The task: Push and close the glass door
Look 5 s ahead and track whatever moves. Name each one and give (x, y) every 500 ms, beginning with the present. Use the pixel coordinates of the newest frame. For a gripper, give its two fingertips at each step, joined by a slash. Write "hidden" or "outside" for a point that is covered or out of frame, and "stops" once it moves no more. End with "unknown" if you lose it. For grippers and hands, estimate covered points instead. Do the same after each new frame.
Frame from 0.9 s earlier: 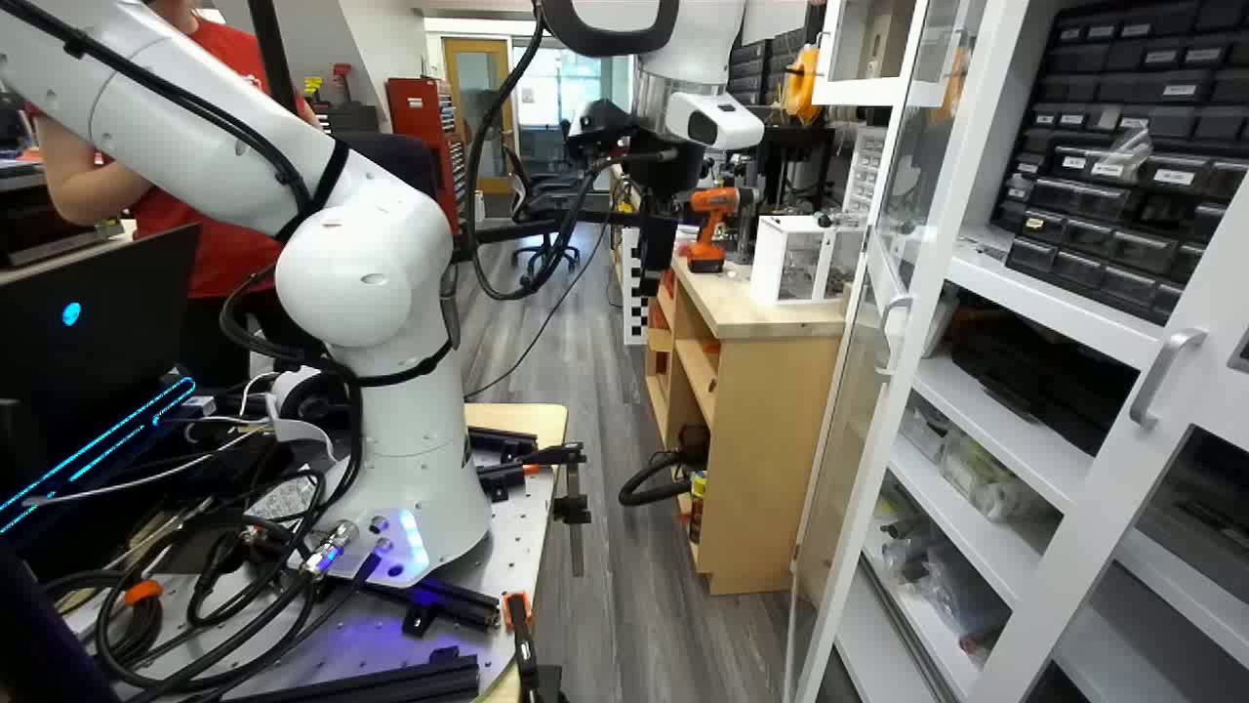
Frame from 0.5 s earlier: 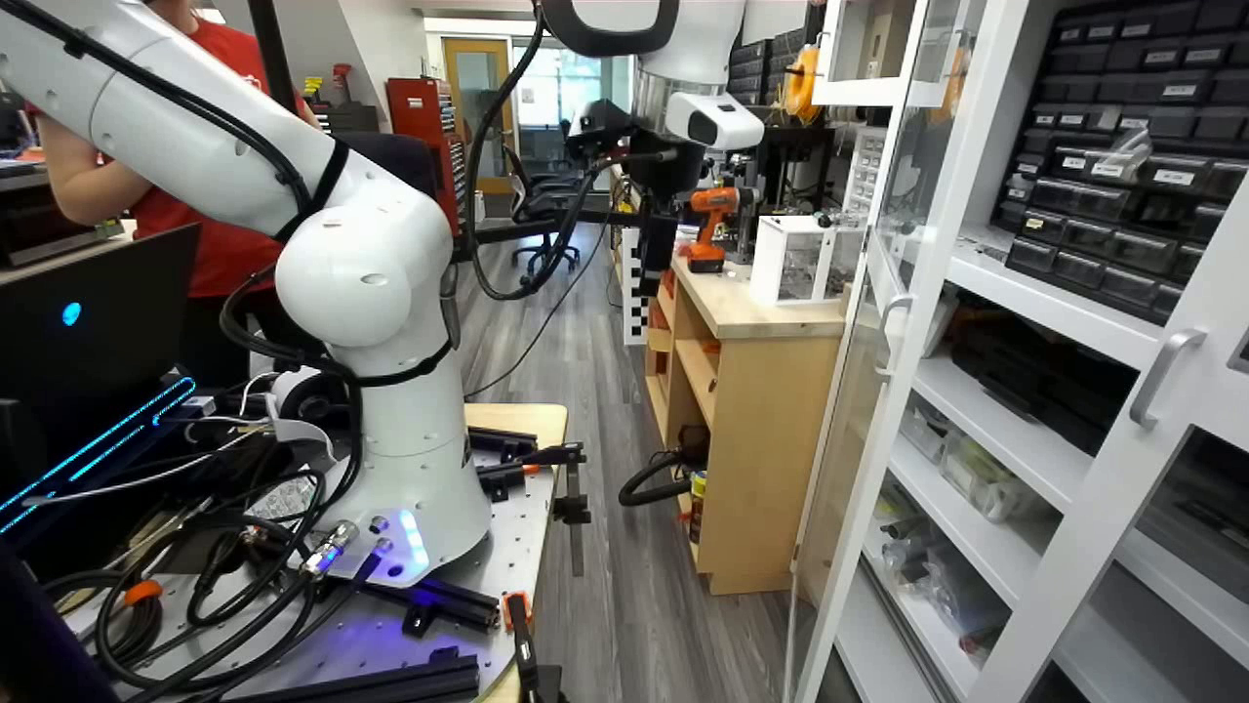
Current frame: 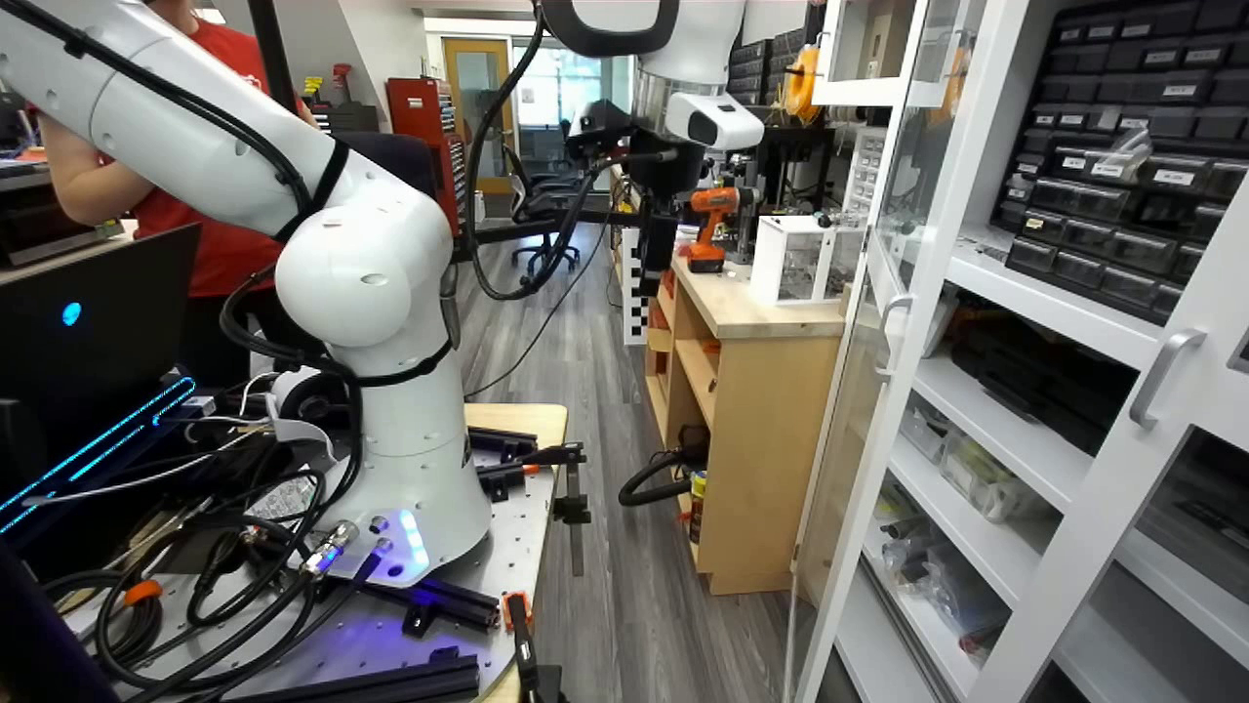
gripper: (649, 294)/(645, 260) (651, 296)/(646, 263) (684, 292)/(680, 265) (720, 292)/(723, 266) (780, 292)/(777, 266) (822, 299)/(817, 274) (823, 299)/(817, 274) (847, 293)/(836, 270) (859, 311)/(846, 286) (878, 324)/(865, 300) (898, 317)/(891, 306)

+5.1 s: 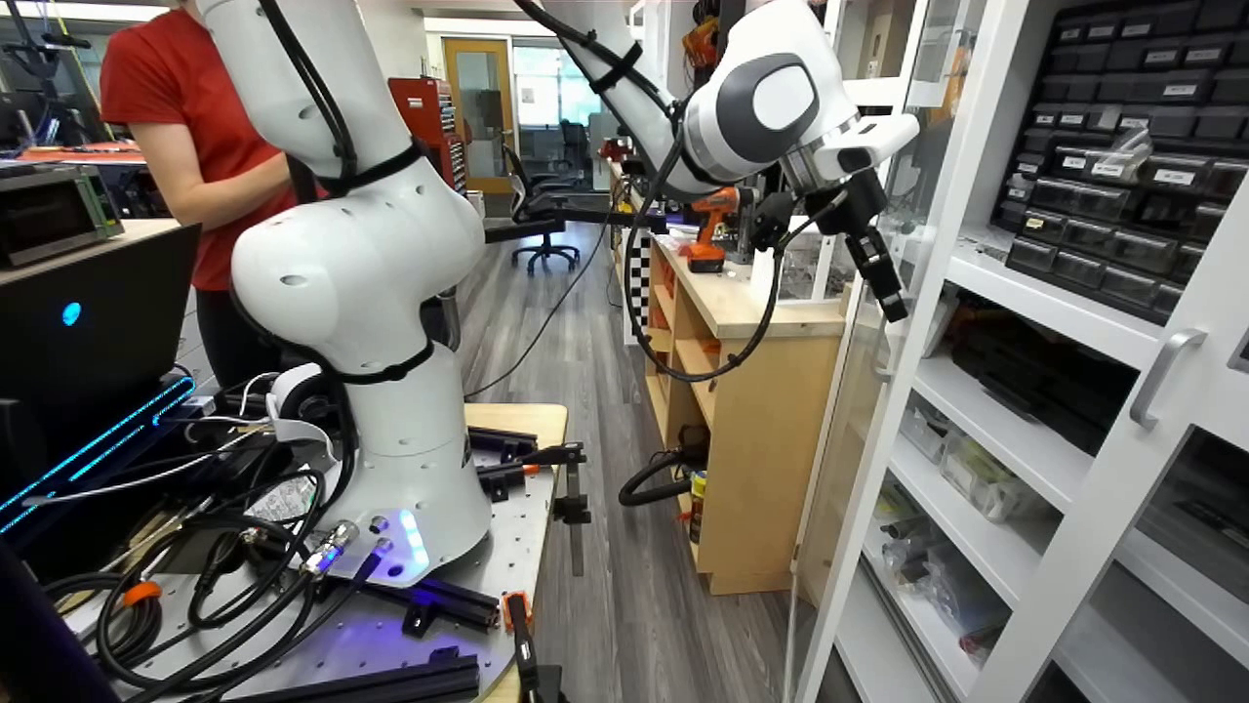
white-framed glass cabinet door: (890, 316) (892, 316) (907, 321) (933, 327) (960, 333) (978, 337) (986, 338) stops
gripper: (899, 316)/(893, 306) (902, 314)/(900, 310) (923, 317)/(920, 312) (969, 322)/(964, 317) (1036, 327)/(1028, 322) (1092, 329)/(1081, 324) (1113, 329)/(1102, 324) (1123, 329)/(1111, 324) (1120, 325)/(1086, 313) (1111, 298)/(1046, 281) (1089, 304)/(1023, 287)

